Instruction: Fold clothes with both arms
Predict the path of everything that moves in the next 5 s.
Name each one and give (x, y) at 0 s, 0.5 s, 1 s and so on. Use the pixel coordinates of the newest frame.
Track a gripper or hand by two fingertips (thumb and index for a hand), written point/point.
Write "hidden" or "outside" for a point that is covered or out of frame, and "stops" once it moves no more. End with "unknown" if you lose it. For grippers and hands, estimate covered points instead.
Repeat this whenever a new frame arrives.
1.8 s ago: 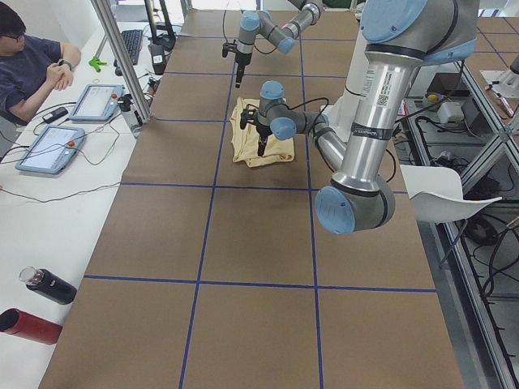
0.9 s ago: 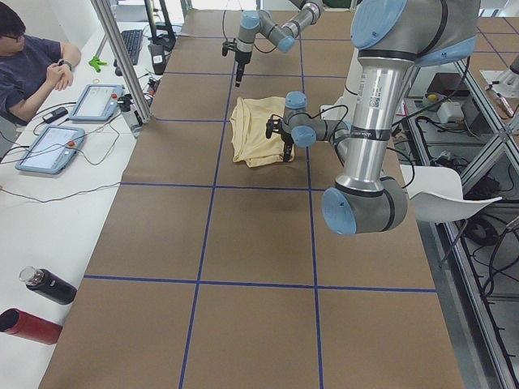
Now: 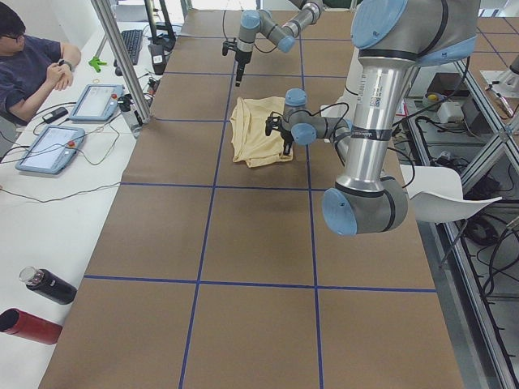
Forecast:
pale yellow shirt: (261, 132) (247, 138) (233, 144) (223, 147) (216, 150) (216, 150) (216, 150) (216, 150) (216, 150) (224, 143) (230, 137)
robot's left gripper: (286, 155)/(286, 154) (257, 164)/(257, 164) (208, 164)/(208, 164) (173, 155)/(173, 154) (173, 160)/(182, 151) (177, 161)/(188, 148) stops
robot's right gripper: (238, 86)/(240, 77) (238, 87)/(240, 77) (238, 87)/(240, 78) (238, 87)/(240, 78) (236, 96)/(239, 87) (232, 117)/(235, 108) (235, 125)/(237, 119) (237, 126)/(238, 122) (238, 125)/(238, 124) (241, 121)/(241, 121) (254, 108)/(254, 107)

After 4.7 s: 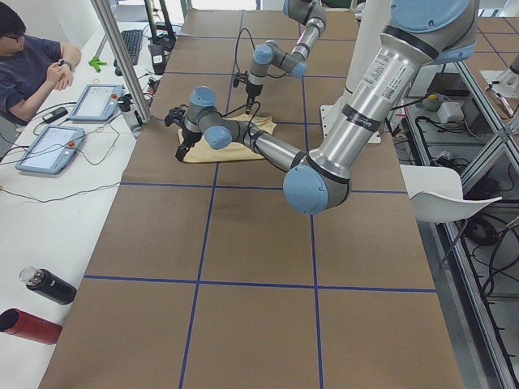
pale yellow shirt: (228, 139) (233, 135) (238, 131) (238, 130) (238, 130) (238, 130) stops
robot's left gripper: (181, 161)/(192, 147) (181, 161)/(192, 147) (181, 161)/(192, 147) (181, 161)/(192, 148) (181, 162)/(192, 148) (181, 161)/(192, 148) (183, 160)/(193, 146) (197, 152)/(206, 137) (247, 145)/(251, 128) (272, 149)/(273, 133) (278, 151)/(279, 137)
robot's right gripper: (247, 114)/(247, 114) (258, 105)/(258, 105) (256, 116)/(257, 108) (255, 122)/(256, 114) (257, 118)/(257, 116) (258, 109)/(258, 109) (259, 103)/(259, 102) (257, 103)/(255, 91) stops

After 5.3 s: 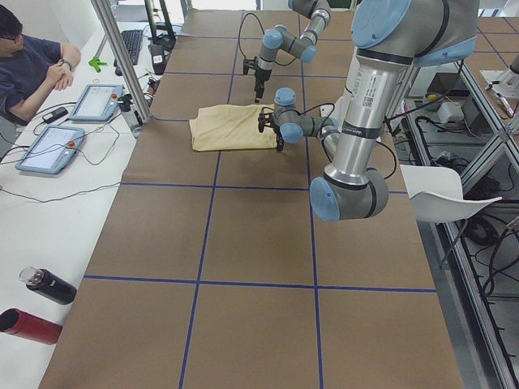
pale yellow shirt: (235, 127) (235, 127) (235, 127) (235, 127) (235, 127) (236, 127) (237, 127) (238, 126) (253, 121) (263, 117) (260, 118)
hand (bare wrist) on the left: (61, 64)/(66, 70) (72, 71)/(77, 72) (83, 78)/(87, 75) (89, 81)/(94, 77) (91, 82)/(97, 79) stops
hand (with wristwatch) on the right: (58, 79)/(56, 88) (52, 59)/(49, 61) (46, 40)/(43, 34) (44, 30)/(41, 22) (46, 28)/(42, 20) stops
robot's left gripper: (279, 151)/(279, 139) (279, 145)/(279, 144) (279, 143)/(279, 143) (279, 143)/(279, 142) (280, 143)/(280, 142) (280, 143)/(280, 142) (280, 143)/(280, 143) (280, 140)/(280, 140) (289, 123)/(289, 123) (306, 110)/(306, 110) (293, 113)/(293, 113)
robot's right gripper: (257, 102)/(256, 92) (257, 102)/(257, 92) (261, 106)/(262, 96) (268, 113)/(273, 104) (269, 119)/(274, 111) (269, 119)/(273, 113) (271, 117)/(271, 116) (272, 114)/(273, 114) (286, 100)/(286, 99) (299, 88)/(299, 87) (283, 91)/(283, 90)

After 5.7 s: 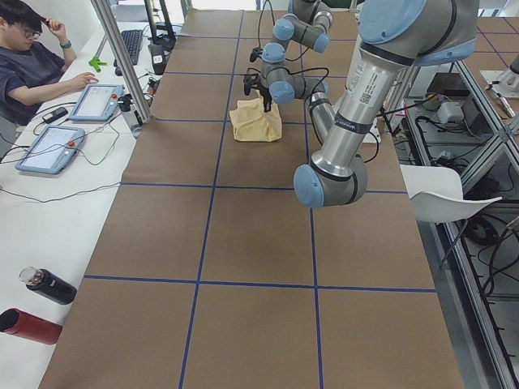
robot's left gripper: (266, 112)/(266, 111) (250, 120)/(250, 119) (243, 128)/(244, 127) (238, 131)/(239, 121) (229, 138)/(235, 123) (228, 138)/(234, 123) (228, 137)/(234, 122) (228, 137)/(235, 121) (229, 139)/(236, 124) (222, 150)/(233, 135) (200, 182)/(216, 169)
robot's right gripper: (263, 93)/(263, 92) (251, 96)/(252, 95) (241, 101)/(242, 100) (236, 101)/(240, 93) (248, 111)/(252, 101) (249, 116)/(251, 111) (227, 111)/(229, 106) (218, 106)/(219, 100) (217, 99)/(220, 88) (228, 67)/(228, 57) (242, 36)/(239, 27)

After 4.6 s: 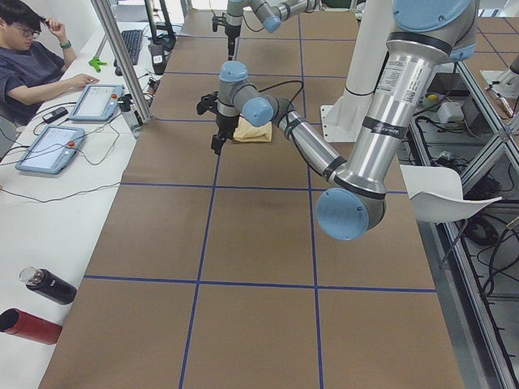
robot's left gripper: (218, 154)/(229, 140) (198, 192)/(216, 178) (207, 236)/(225, 216) (231, 260)/(244, 234) (245, 264)/(257, 237) (248, 276)/(258, 248) (251, 288)/(259, 259) stops
robot's right gripper: (231, 60)/(230, 50) (245, 30)/(242, 21) (262, 12)/(258, 5) (270, 5)/outside stops

